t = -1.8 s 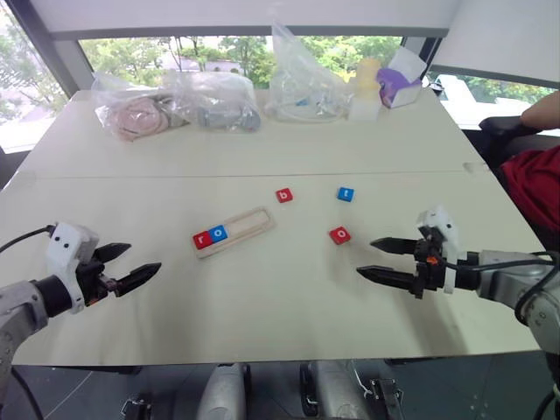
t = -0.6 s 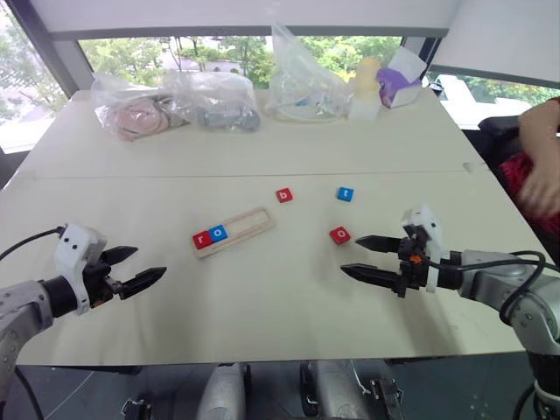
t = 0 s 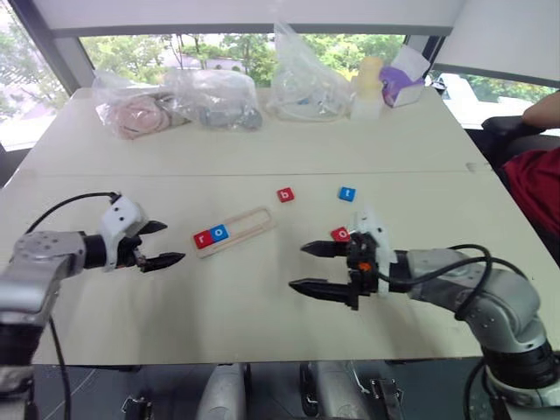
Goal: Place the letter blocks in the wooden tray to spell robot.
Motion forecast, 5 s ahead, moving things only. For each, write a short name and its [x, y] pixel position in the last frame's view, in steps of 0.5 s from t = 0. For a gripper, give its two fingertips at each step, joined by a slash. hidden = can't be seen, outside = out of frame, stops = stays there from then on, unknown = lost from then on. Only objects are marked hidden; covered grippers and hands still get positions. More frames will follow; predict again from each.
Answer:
wooden tray: [233, 233] [233, 233] [239, 237] [243, 245] [248, 252] [251, 254] stops
red letter r block: [202, 240] [202, 240] [213, 242] [217, 247] [221, 252] stops
blue letter o block: [218, 233] [218, 233] [229, 236] [234, 243] [239, 249] stops
red letter b block: [285, 194] [285, 195] [283, 196] [279, 196] [275, 195] [276, 196] [273, 195] [364, 199] [372, 254] stops
red letter o block: [341, 235] [340, 235] [338, 236] [334, 235] [330, 234] hidden hidden [336, 235] [328, 233] [332, 234] [332, 234]
blue letter t block: [347, 193] [346, 194] [343, 195] [339, 194] [334, 193] hidden [334, 192] [341, 194] [333, 192] stops
left gripper: [168, 226]/[185, 255] [197, 226]/[211, 255] [209, 231]/[219, 258] [203, 235]/[210, 266] [197, 239]/[201, 273] [179, 212]/[197, 242] [170, 194]/[199, 220] [252, 213]/[270, 249] [251, 226]/[267, 261] [240, 233]/[252, 271] [238, 239]/[250, 280]
right gripper: [300, 249]/[288, 283] [301, 252]/[287, 287] [306, 245]/[289, 276] [313, 222]/[291, 245] [320, 200]/[293, 214] [297, 192]/[273, 201] [281, 193]/[264, 201] [371, 199]/[352, 204] [382, 254]/[359, 254] [404, 224]/[364, 229] [387, 234]/[364, 247]

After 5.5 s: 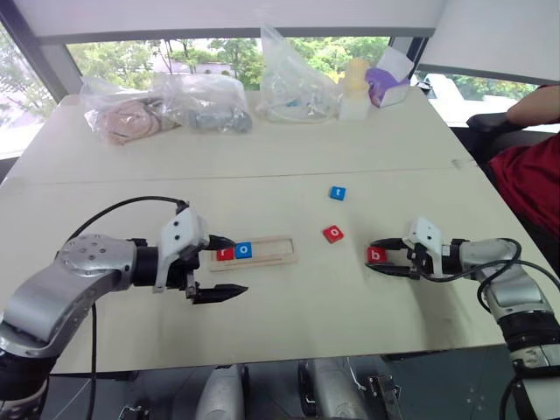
red letter b block: [376, 255] [334, 252] [279, 248] [258, 247] stops
red letter o block: [333, 234] hidden hidden hidden [332, 234] [336, 234] [331, 233] [334, 240] [337, 247] [339, 250] [341, 250]
left gripper: [237, 245]/[248, 288] [212, 246]/[225, 285] [186, 248]/[203, 283] [177, 246]/[195, 281] [179, 245]/[197, 280] [194, 234]/[213, 268] [232, 223]/[248, 259] [238, 224]/[253, 260] [244, 225]/[259, 260] [245, 227]/[259, 262] [232, 237]/[242, 277]
right gripper: [369, 244]/[365, 265] [327, 244]/[324, 261] [273, 240]/[271, 257] [252, 238]/[250, 257] [256, 228]/[253, 256] [300, 186]/[284, 213] [345, 225]/[315, 241] [347, 235]/[320, 245] [348, 245]/[324, 249] [343, 234]/[331, 252] [340, 237]/[338, 269]

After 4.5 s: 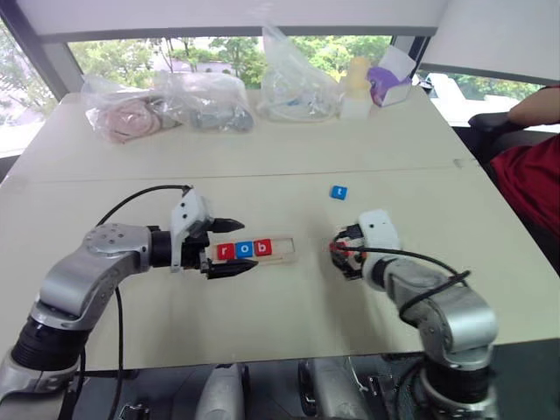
red letter o block: [339, 250] [341, 250] [341, 249] [341, 249] [329, 247] [304, 244] [279, 241] [279, 242] [279, 244] [279, 246] [272, 245]
left gripper: [245, 227]/[259, 262] [232, 237]/[242, 277] [222, 242]/[233, 284] [217, 240]/[229, 281] [214, 241]/[227, 280] [216, 242]/[229, 279] [217, 242]/[231, 278] [203, 238]/[219, 273] [186, 233]/[203, 265] [169, 228]/[187, 258] [171, 229]/[191, 260]
right gripper: [343, 234]/[331, 252] [340, 237]/[338, 269] [334, 234]/[336, 270] [334, 237]/[335, 261] [324, 238]/[324, 257] [300, 235]/[299, 254] [276, 232]/[274, 250] [282, 225]/[277, 248] [291, 218]/[283, 246] [299, 211]/[288, 243] [290, 213]/[280, 245]

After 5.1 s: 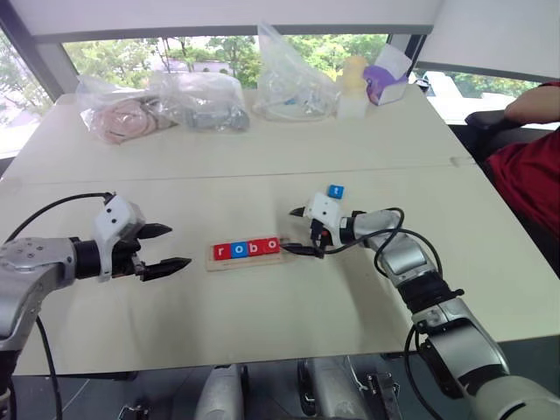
blue letter t block: [335, 192] [340, 192] [340, 192] [348, 215] [355, 238] [357, 246] [358, 246] [359, 244] [361, 245] [341, 246] [296, 245]
left gripper: [172, 229]/[193, 260] [195, 216]/[213, 249] [223, 193]/[245, 225] [233, 202]/[251, 236] [242, 210]/[258, 247] [251, 229]/[264, 267] [252, 245]/[263, 284] [245, 254]/[257, 292] [235, 254]/[249, 291] [232, 247]/[246, 283] [230, 241]/[245, 276]
right gripper: [289, 213]/[279, 245] [326, 178]/[306, 205] [348, 186]/[324, 199] [357, 211]/[334, 221] [366, 236]/[344, 242] [367, 239]/[347, 250] [367, 230]/[350, 253] [366, 222]/[351, 252] [364, 231]/[351, 260] [342, 237]/[333, 254] [294, 236]/[292, 255]

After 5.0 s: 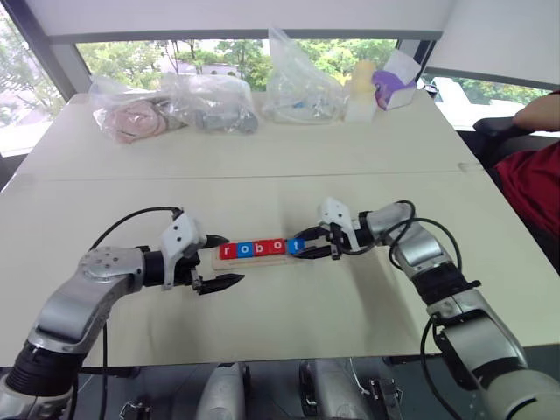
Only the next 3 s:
blue letter o block: [245, 249] [244, 249] [239, 251] [236, 247] stops
blue letter t block: [296, 245] [295, 245] [287, 244] stops
left gripper: [230, 241]/[245, 276] [232, 240]/[248, 275] [232, 240]/[248, 275] [228, 244]/[246, 278] [226, 243]/[244, 277] [226, 243]/[244, 277] [164, 254]/[193, 275]
right gripper: [294, 236]/[292, 255] [293, 236]/[291, 255] [284, 233]/[282, 254] [281, 226]/[278, 256] [293, 220]/[287, 253] [288, 214]/[283, 249] [335, 216]/[320, 241]

